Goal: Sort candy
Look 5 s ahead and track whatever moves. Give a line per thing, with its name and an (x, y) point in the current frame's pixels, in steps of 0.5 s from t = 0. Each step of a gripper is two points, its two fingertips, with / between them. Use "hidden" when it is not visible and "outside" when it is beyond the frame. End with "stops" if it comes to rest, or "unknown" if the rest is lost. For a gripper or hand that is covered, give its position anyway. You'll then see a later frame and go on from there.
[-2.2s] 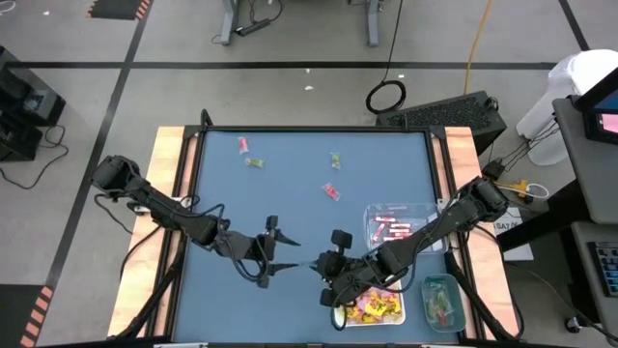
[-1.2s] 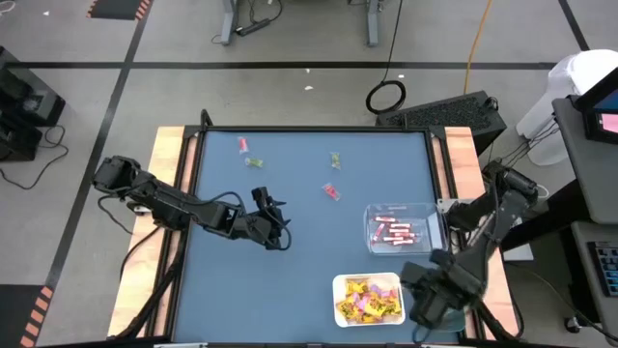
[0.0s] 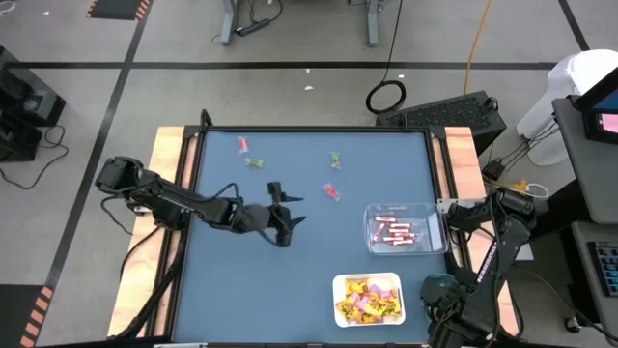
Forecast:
robot's left gripper: (302, 199)/(305, 216) (316, 191)/(317, 207) (316, 201)/(318, 216) (282, 198)/(286, 213) (268, 194)/(273, 207) (270, 197)/(275, 211) stops
robot's right gripper: (453, 308)/(458, 298) (419, 305)/(423, 296) (366, 246)/(371, 239) (335, 192)/(342, 184) (333, 192)/(342, 181) (332, 199)/(341, 188) (333, 198)/(339, 191) (336, 203)/(338, 200) (343, 226)/(344, 223) (364, 268)/(365, 264) (399, 312)/(400, 308)

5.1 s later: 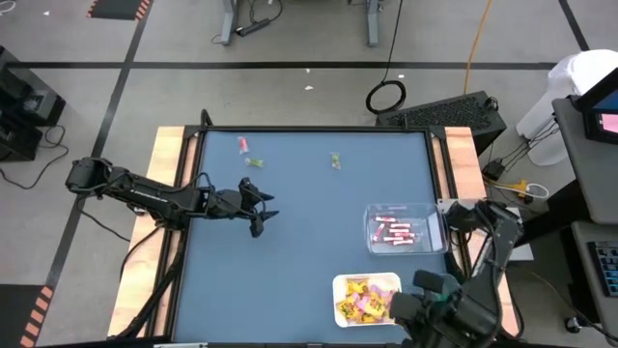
robot's right gripper: (403, 316)/(404, 311) (435, 311)/(437, 307) (455, 300)/(457, 296) (457, 304)/(462, 294) (431, 293)/(438, 286) (371, 224)/(379, 218) (339, 167)/(350, 161) (330, 164)/(343, 160) (331, 168)/(342, 165) stops

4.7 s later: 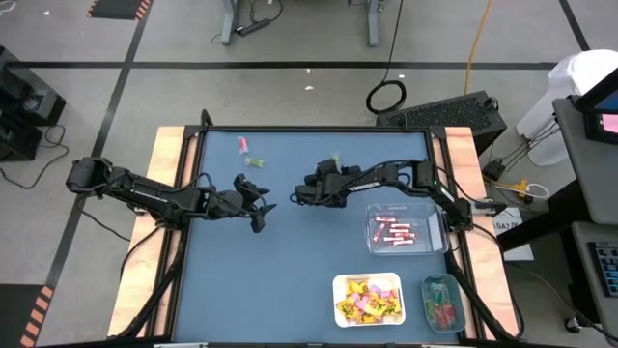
green wrapped candy: (335, 160) (335, 160) (335, 161) (335, 161) (340, 170) (345, 182) (361, 204) (385, 235) hidden (435, 288) (436, 289)
robot's left gripper: (270, 191)/(276, 205) (270, 191)/(276, 205) (270, 191)/(276, 205) (270, 191)/(276, 205) (270, 191)/(276, 205) (269, 190)/(275, 204) (265, 180)/(273, 192) stops
robot's right gripper: (330, 168)/(342, 166) (332, 167)/(345, 167) (333, 166)/(341, 165) (335, 166)/(339, 166) (335, 166)/(339, 165) (338, 174)/(343, 172) (359, 215)/(363, 211) (399, 266)/(400, 261) (452, 295)/(454, 290) (466, 301)/(468, 296) (463, 300)/(466, 296)

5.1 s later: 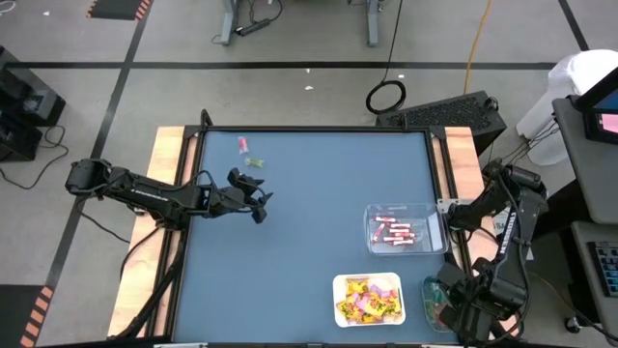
green wrapped candy: (254, 162) (254, 162) (254, 162) (254, 162) (254, 162) (255, 162) (259, 162) (260, 163) (263, 166) (267, 170) (277, 193)
robot's left gripper: (265, 181)/(273, 193) (265, 181)/(273, 194) (263, 176)/(272, 187) (252, 160)/(262, 168) (240, 157)/(251, 163) (241, 164)/(251, 171) (255, 170)/(263, 178) (252, 164)/(261, 173) (256, 163)/(264, 172) (264, 171)/(266, 174) (279, 185)/(280, 188)
robot's right gripper: (462, 300)/(465, 296) (458, 305)/(463, 298) (442, 299)/(452, 283) (395, 270)/(402, 254) (374, 278)/(381, 262) (368, 275)/(376, 260) (368, 275)/(376, 260) (368, 275)/(376, 260) (368, 276)/(375, 260) (363, 269)/(371, 254) (340, 248)/(349, 235)

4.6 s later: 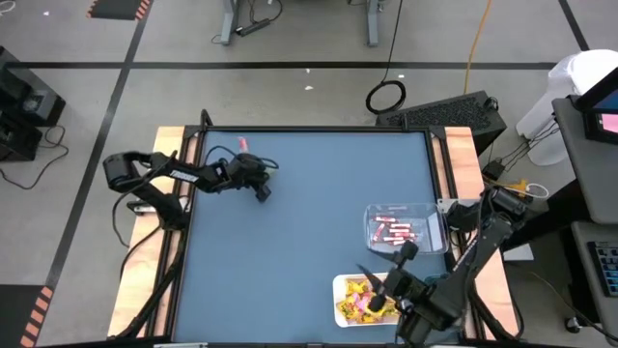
green wrapped candy: (268, 171) (279, 198) (287, 220) (285, 226) (284, 231) (284, 233) (285, 234) (316, 250) (354, 268) hidden hidden
robot's left gripper: (266, 174)/(268, 177) (281, 190)/(281, 194) (282, 220)/(281, 224) (280, 230)/(279, 234) (280, 230)/(279, 234) (281, 230)/(279, 234) (283, 223)/(279, 238) (282, 206)/(282, 226) (277, 188)/(282, 207) (267, 172)/(277, 188) (261, 168)/(271, 183)
robot's right gripper: (360, 264)/(368, 250) (333, 246)/(342, 232) (301, 243)/(306, 227) (289, 238)/(293, 223) (282, 239)/(284, 225) (282, 235)/(283, 228) (283, 235)/(284, 230) (295, 246)/(296, 240) (352, 270)/(352, 264) (407, 293)/(407, 287) (436, 297)/(437, 291)

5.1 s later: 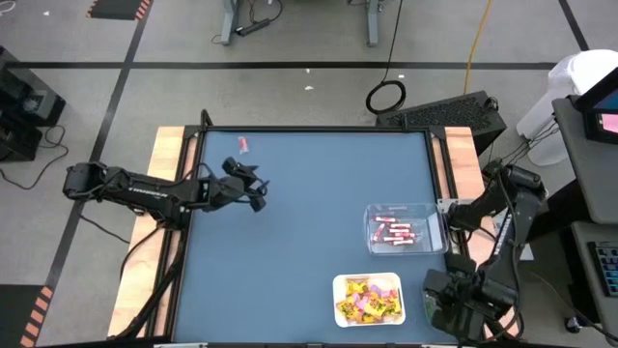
pink wrapped candy: (242, 145) (242, 145) (242, 145) hidden hidden hidden hidden hidden (275, 167) (291, 194) (294, 216)
robot's left gripper: (259, 167)/(269, 181) (255, 164)/(267, 177) (249, 160)/(261, 172) (232, 144)/(247, 151) (239, 146)/(253, 149) (236, 146)/(250, 148) (240, 150)/(249, 152) (251, 154)/(256, 156) (270, 162)/(274, 165) (286, 196)/(287, 201) (289, 215)/(288, 221)
robot's right gripper: (439, 297)/(440, 291) (447, 297)/(450, 291) (447, 305)/(453, 294) (404, 294)/(408, 283) (386, 282)/(389, 270) (380, 281)/(383, 270) (378, 284)/(382, 272) (377, 285)/(380, 273) (372, 288)/(375, 276) (358, 271)/(362, 260) (325, 256)/(330, 242)

